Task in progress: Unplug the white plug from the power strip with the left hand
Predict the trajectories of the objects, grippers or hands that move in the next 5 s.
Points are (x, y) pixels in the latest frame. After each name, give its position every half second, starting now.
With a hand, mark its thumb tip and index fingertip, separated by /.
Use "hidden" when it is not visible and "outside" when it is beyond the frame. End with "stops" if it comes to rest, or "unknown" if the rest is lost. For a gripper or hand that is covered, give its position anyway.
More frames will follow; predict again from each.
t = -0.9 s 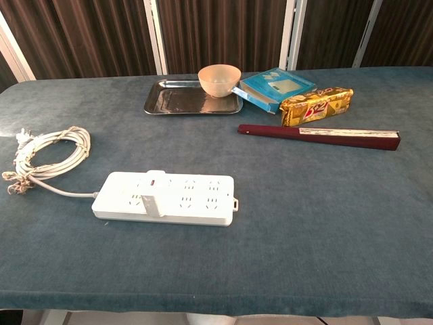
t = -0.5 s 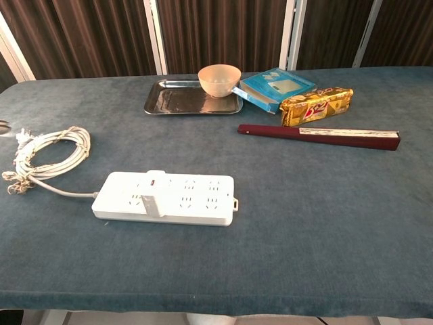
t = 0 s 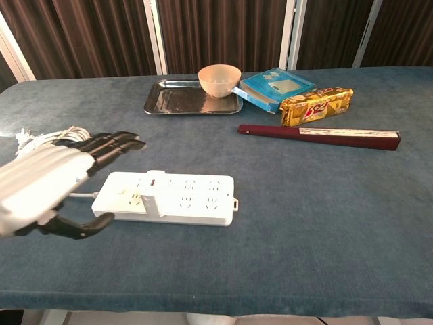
white plug adapter: (154, 194) (154, 194) (154, 194) (159, 194) (160, 181) (167, 195) (169, 199) (169, 200) (167, 199) (160, 180) (98, 166)
white power strip with cord: (165, 198) (165, 198) (165, 197) (169, 197) (170, 185) (177, 198) (177, 202) (177, 202) (176, 203) stops
left robot hand: (113, 215)/(147, 145) (147, 217)/(175, 153) (169, 217)/(188, 168) (173, 217)/(183, 188) (175, 204)/(181, 181) (181, 218)/(188, 195) (182, 222)/(189, 199) (181, 223)/(189, 200) (180, 222)/(188, 199) (175, 202)/(183, 178) (116, 189)/(125, 163)
right robot hand: outside outside outside outside (336, 185)/(273, 153) (287, 199)/(235, 177) (279, 217)/(231, 198) (267, 225)/(223, 205) (263, 229)/(219, 207) (260, 230)/(218, 207) (278, 172)/(231, 142)

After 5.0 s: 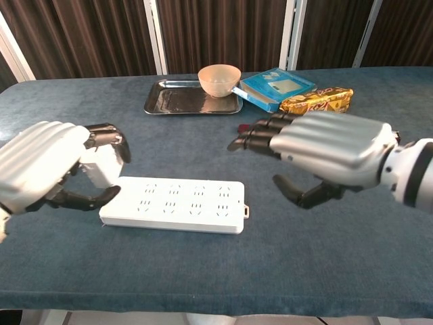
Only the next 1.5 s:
white plug adapter: (102, 164) (46, 191) (33, 197) (26, 200)
left robot hand: (120, 188)/(128, 162) (63, 212)/(78, 169) outside outside
right robot hand: (274, 177)/(227, 148) (339, 99)/(281, 57) outside outside

